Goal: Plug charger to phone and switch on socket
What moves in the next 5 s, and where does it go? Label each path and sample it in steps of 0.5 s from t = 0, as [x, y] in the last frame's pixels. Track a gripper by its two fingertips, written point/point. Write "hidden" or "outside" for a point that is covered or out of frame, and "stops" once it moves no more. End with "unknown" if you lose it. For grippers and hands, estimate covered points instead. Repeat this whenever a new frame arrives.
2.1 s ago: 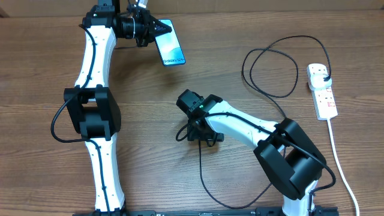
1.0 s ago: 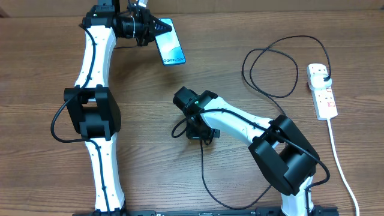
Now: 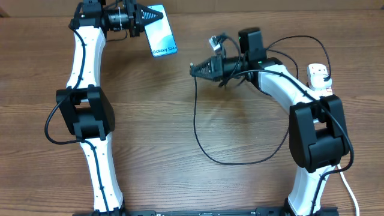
Galaxy smartphone: [160, 31] [173, 22] [182, 18] [181, 17] [179, 16] [171, 11] [171, 6] [176, 6] stops
black charger cable: [259, 92] [258, 91] [256, 90] [254, 88] [254, 88] [253, 88] stops
robot's left gripper: [162, 15]/[162, 14] [176, 3]/[176, 3] [187, 1]/[187, 0] outside outside outside outside outside stops
robot's right gripper: [191, 72]/[191, 72] [187, 71]/[187, 71] [185, 60]/[185, 60] [185, 53]/[185, 53] [185, 53]/[185, 53] [185, 51]/[185, 51] [181, 46]/[181, 46] stops

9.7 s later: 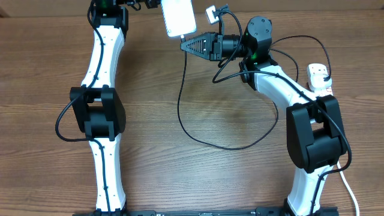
Galaxy smartphone: [178, 10] [179, 10] [179, 11] [180, 12] [177, 16] [167, 18] [167, 18] [178, 21] [178, 28] [175, 49] [184, 69]
black charger cable: [251, 86] [251, 86] [251, 86] [251, 86] [250, 86] [247, 86] [247, 86] [248, 87] [250, 88] [252, 91] [253, 94]
robot's left gripper: outside outside outside outside outside outside outside outside [180, 9]/[180, 9] [176, 38]/[176, 38] [188, 59]/[188, 59]
robot's right gripper: [182, 45]/[182, 45] [184, 44]/[184, 44] [184, 43]/[184, 43] [184, 42]/[184, 42] [185, 40]/[187, 37] [201, 44]/[200, 43] [202, 68]/[211, 78] [212, 76]/[231, 82] [213, 76]/[233, 82] stops

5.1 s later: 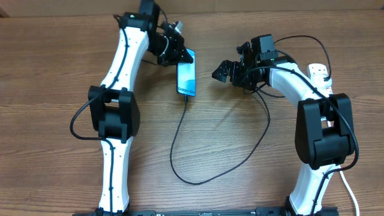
Galaxy smartphone: [186, 72] [188, 83] [190, 90] [191, 91] [190, 92] [191, 92] [190, 93] [189, 95] [189, 95] [192, 96] [193, 96]
robot's left gripper: [191, 60]/[191, 60] [192, 72]/[192, 72] [194, 79]/[194, 79] [195, 81]/[195, 81] [194, 83]/[196, 81] [193, 83]/[198, 80] [191, 85]/[197, 81] [186, 88]/[197, 79] [184, 89]/[196, 81] [181, 91]/[194, 82] [180, 92]/[192, 83]

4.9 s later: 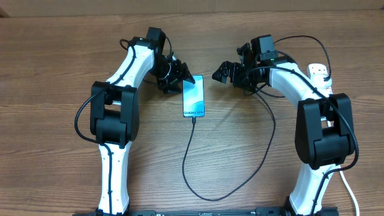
robot's left gripper: [180, 92]/[193, 83] [156, 91]/[169, 87] [142, 68]/[176, 65] stops
robot's right gripper: [215, 77]/[234, 83] [215, 77]/[234, 83] [215, 77]/[234, 83] [216, 69]/[237, 77] outside/[353, 15] outside [342, 60]/[355, 73] [331, 65]/[346, 76] [326, 72]/[340, 84] [316, 73]/[331, 85] [314, 74]/[331, 86]

